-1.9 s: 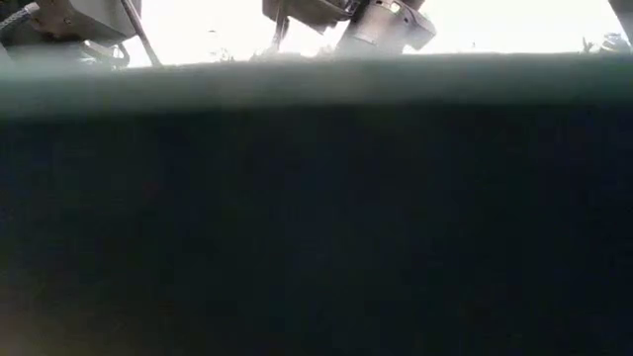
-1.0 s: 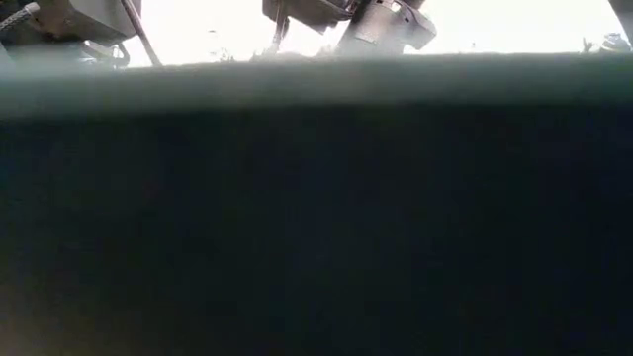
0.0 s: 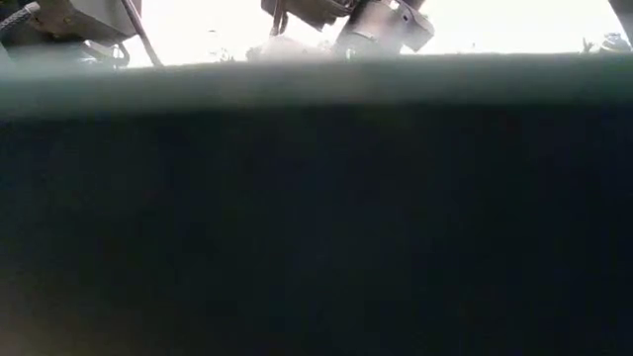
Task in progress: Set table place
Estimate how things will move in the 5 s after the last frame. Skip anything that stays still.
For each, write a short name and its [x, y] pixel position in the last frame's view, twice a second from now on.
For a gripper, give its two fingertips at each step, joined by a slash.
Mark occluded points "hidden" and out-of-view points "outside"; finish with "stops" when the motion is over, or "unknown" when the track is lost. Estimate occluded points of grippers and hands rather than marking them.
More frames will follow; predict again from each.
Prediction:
left gripper: [124, 237]/[153, 232] [124, 237]/[153, 232] [124, 237]/[153, 232] [124, 237]/[153, 232] [124, 237]/[153, 232] [124, 235]/[153, 230] [124, 233]/[153, 228] [125, 230]/[155, 225] [127, 226]/[156, 222] stops
right gripper: [275, 196]/[305, 201] [272, 218]/[302, 222] [272, 220]/[302, 225] [272, 222]/[302, 227] [274, 218]/[304, 223] [286, 212]/[315, 217] [299, 204]/[329, 209] [315, 203]/[345, 207] [331, 203]/[361, 206] [348, 203]/[378, 206] [351, 203]/[381, 206]

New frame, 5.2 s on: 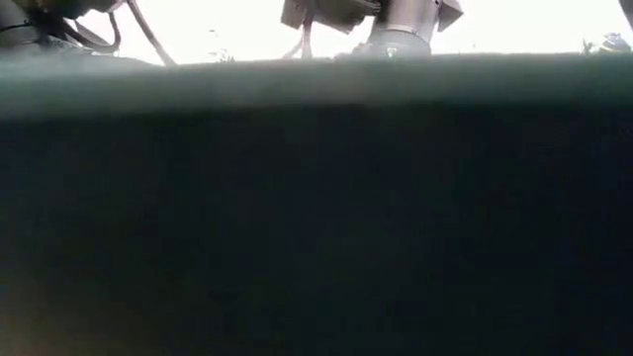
left gripper: [129, 222]/[158, 218] [129, 227]/[158, 222] [129, 232]/[158, 227] [131, 235]/[158, 230] [133, 237]/[158, 232] [133, 237]/[158, 232] [137, 239]/[160, 234] [147, 244]/[165, 239] [155, 247]/[167, 243] stops
right gripper: [351, 203]/[381, 206] [351, 203]/[381, 206] [351, 203]/[381, 206] [351, 190]/[379, 192] [351, 173]/[376, 176] [345, 167]/[370, 170] [333, 165]/[356, 168] [314, 179]/[331, 182] [304, 209]/[316, 211] [310, 219]/[318, 221] [315, 222]/[322, 224]

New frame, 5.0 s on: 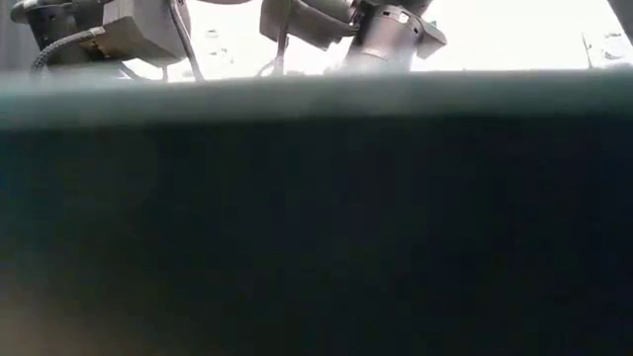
teal dish: [321, 213] [341, 232] [341, 232] [341, 232] [340, 222] [339, 213] [334, 204] [334, 202] stops
pale green placemat: hidden hidden hidden hidden hidden hidden hidden hidden hidden [292, 89] [303, 74]
left gripper: [158, 247]/[166, 245] [178, 208]/[186, 206] [200, 160]/[208, 158] [192, 168]/[200, 166] [188, 176]/[196, 174] [185, 183]/[193, 181] [185, 183]/[193, 181] [188, 176]/[196, 174] [196, 158]/[204, 156] [225, 92]/[233, 90] [240, 51]/[247, 48]
right gripper: [315, 222]/[322, 224] [338, 173]/[346, 175] [336, 145]/[344, 147] [322, 168]/[330, 170] [306, 187]/[314, 189] [289, 206]/[297, 208] [272, 210]/[280, 212] [279, 197]/[287, 199] [297, 158]/[305, 160] [327, 87]/[335, 89] [354, 52]/[362, 54]

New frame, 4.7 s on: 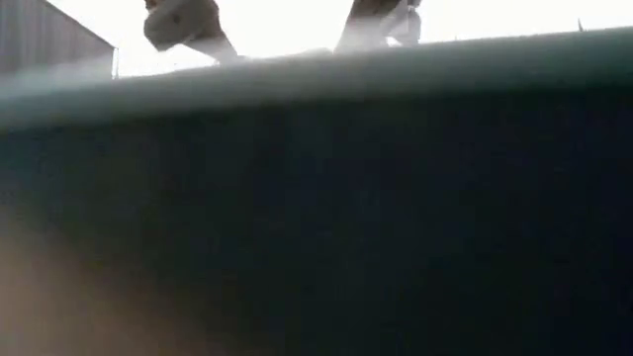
pale green placemat: [292, 89] [311, 64] [330, 40] [326, 48] hidden hidden hidden hidden hidden hidden hidden
left gripper: [237, 69]/[244, 66] [242, 38]/[248, 36] [246, 7]/[252, 6] [227, 43]/[233, 39] [224, 85]/[242, 81] [228, 119]/[255, 115] [237, 150]/[267, 146] [245, 181]/[275, 176] [247, 193]/[277, 188] [247, 193]/[277, 188] [242, 185]/[272, 180]
right gripper: [334, 69]/[342, 71] [368, 40]/[375, 42] [401, 11]/[409, 13] [392, 22]/[399, 25] [398, 60]/[418, 63] [394, 103]/[422, 106] [388, 144]/[417, 148] [387, 180]/[416, 184] [386, 193]/[415, 198] [386, 193]/[415, 198] [393, 185]/[423, 190]

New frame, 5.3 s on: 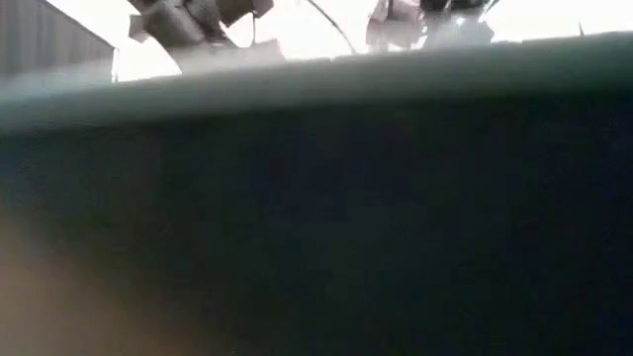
teal dish: [334, 200] [334, 200] [338, 210] [344, 224] [333, 205] [322, 186] [318, 180] stops
left gripper: [237, 178]/[267, 173] [203, 189]/[232, 184] [193, 222]/[223, 218] [193, 227]/[223, 222] outside outside outside outside outside outside outside
right gripper: [401, 178]/[430, 183] [421, 188]/[450, 193] [433, 213]/[463, 218] [435, 218]/[465, 222] outside outside outside outside outside outside outside

